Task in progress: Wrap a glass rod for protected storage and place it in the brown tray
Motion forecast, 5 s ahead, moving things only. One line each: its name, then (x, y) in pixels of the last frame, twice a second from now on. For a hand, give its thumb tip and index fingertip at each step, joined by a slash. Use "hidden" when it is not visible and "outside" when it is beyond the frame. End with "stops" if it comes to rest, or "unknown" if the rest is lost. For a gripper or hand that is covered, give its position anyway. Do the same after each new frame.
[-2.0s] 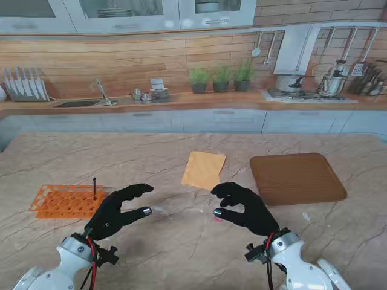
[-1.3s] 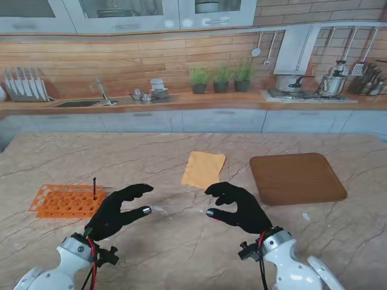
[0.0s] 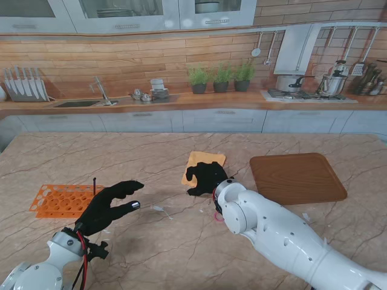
orange cloth: (204, 170) (204, 171) (203, 171) (201, 174) (198, 179) (191, 189) (185, 200) (183, 204) stops
left hand: (139, 205)/(143, 185) (137, 201)/(141, 183) (135, 197)/(139, 181) (134, 196)/(139, 181) (135, 196)/(139, 181) (135, 197)/(140, 183) (135, 198)/(140, 184) (135, 199)/(140, 185) (135, 200)/(139, 185) (136, 205)/(138, 188) (143, 210)/(145, 191)
right hand: (188, 192)/(189, 179) (190, 191)/(189, 178) (193, 191)/(190, 176) (192, 192)/(187, 178) (190, 195)/(185, 184) (182, 204)/(178, 195) (178, 216)/(174, 207) (174, 218)/(171, 208) (167, 217)/(171, 204) (170, 201)/(172, 183) (192, 201)/(187, 176)

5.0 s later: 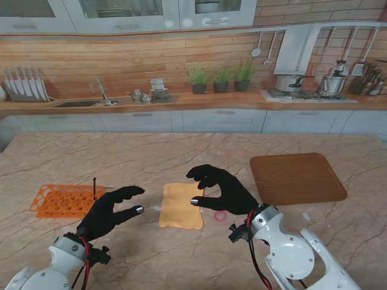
left hand: (143, 210)/(145, 191) (143, 200)/(143, 178) (130, 184)/(127, 161) (101, 178)/(97, 152) (94, 192)/(90, 167) (92, 194)/(89, 174) (94, 192)/(92, 177) (96, 190)/(96, 180) (96, 190)/(96, 184) stops
right hand: (192, 201)/(187, 176) (202, 206)/(197, 179) (205, 206)/(202, 181) (206, 204)/(204, 178) (201, 205)/(200, 180) (199, 204)/(197, 181) stops

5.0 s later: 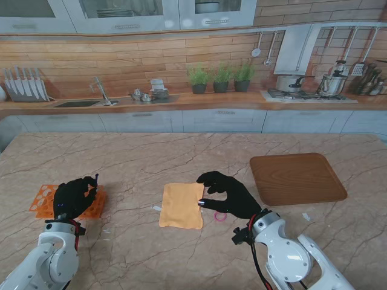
dark blue glass rod: (95, 188) (95, 188) (94, 188) (94, 184) (100, 178) (122, 173) (151, 176) (168, 186) (175, 192) (180, 198) (185, 204)
left hand: (96, 188)/(97, 184) (96, 188)/(97, 184) (95, 189)/(96, 185) (95, 185)/(95, 181) (102, 179)/(101, 176) (123, 174)/(123, 170) (151, 176)/(152, 172) (166, 188)/(170, 182) (173, 193)/(177, 188) (179, 200)/(183, 195) (185, 206)/(188, 201)
right hand: (198, 202)/(197, 182) (198, 202)/(197, 182) (198, 202)/(197, 181) (199, 201)/(197, 181) (201, 201)/(199, 180) (206, 197)/(204, 175) (214, 192)/(213, 170) (216, 191)/(215, 169) (217, 188)/(217, 168) (218, 186)/(217, 167) (219, 185)/(218, 166)

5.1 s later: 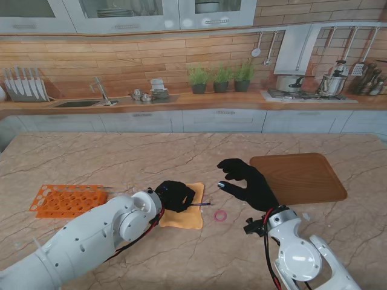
left hand: (186, 207)/(189, 202) (183, 206)/(187, 201) (182, 205)/(185, 199) (183, 206)/(185, 200) (184, 202)/(183, 197) (176, 194)/(177, 187) (170, 198)/(172, 190) (169, 209)/(171, 200) (169, 219)/(171, 210) (169, 222)/(171, 213) (169, 224)/(171, 215)
right hand: (219, 184)/(218, 166) (219, 184)/(218, 166) (219, 184)/(218, 166) (219, 184)/(217, 166) (215, 185)/(213, 167) (202, 186)/(197, 172) (197, 195)/(191, 183) (198, 212)/(190, 199) (199, 228)/(190, 215) (199, 230)/(191, 219) (198, 227)/(193, 220)

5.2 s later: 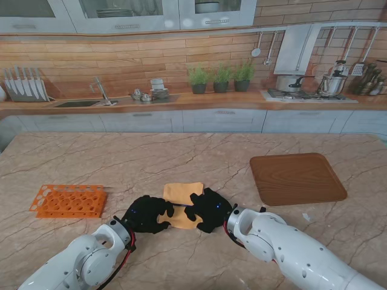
orange cloth: (182, 205) (182, 206) (182, 206) (181, 204) (181, 200) (182, 198) stops
left hand: (169, 224)/(171, 216) (170, 222)/(171, 214) (172, 217)/(172, 208) (179, 219)/(175, 208) (175, 212)/(171, 199) (171, 205)/(169, 195) (171, 201)/(169, 194) (170, 200)/(170, 194) (168, 199)/(170, 191) (166, 197)/(169, 187) (166, 192)/(169, 181)
right hand: (198, 227)/(193, 220) (195, 223)/(194, 219) (195, 221)/(193, 217) (193, 214)/(191, 210) (193, 206)/(192, 202) (195, 203)/(193, 199) (195, 201)/(194, 196) (196, 199)/(196, 192) (198, 199)/(197, 188) (199, 197)/(197, 182) (198, 193)/(197, 178)

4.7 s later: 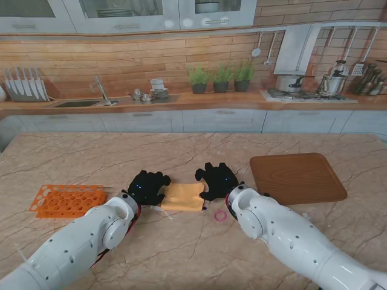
orange cloth: (183, 197) (183, 197) (183, 197) (183, 197) (183, 196) (183, 196) (183, 196) (182, 198) (181, 201) (180, 204) (180, 205)
left hand: (164, 196)/(168, 184) (167, 190)/(170, 178) (169, 187)/(171, 177) (171, 188)/(173, 180) (173, 189)/(176, 183) (171, 188)/(173, 183) (171, 186)/(172, 182) (170, 188)/(172, 183) (169, 192)/(171, 187) (167, 198)/(169, 192) (166, 201)/(167, 195)
right hand: (200, 195)/(198, 179) (197, 191)/(196, 177) (195, 190)/(195, 176) (196, 194)/(195, 178) (197, 193)/(196, 181) (195, 191)/(194, 182) (195, 189)/(194, 184) (196, 193)/(195, 189) (195, 198)/(194, 195) (196, 205)/(193, 201) (196, 209)/(193, 205)

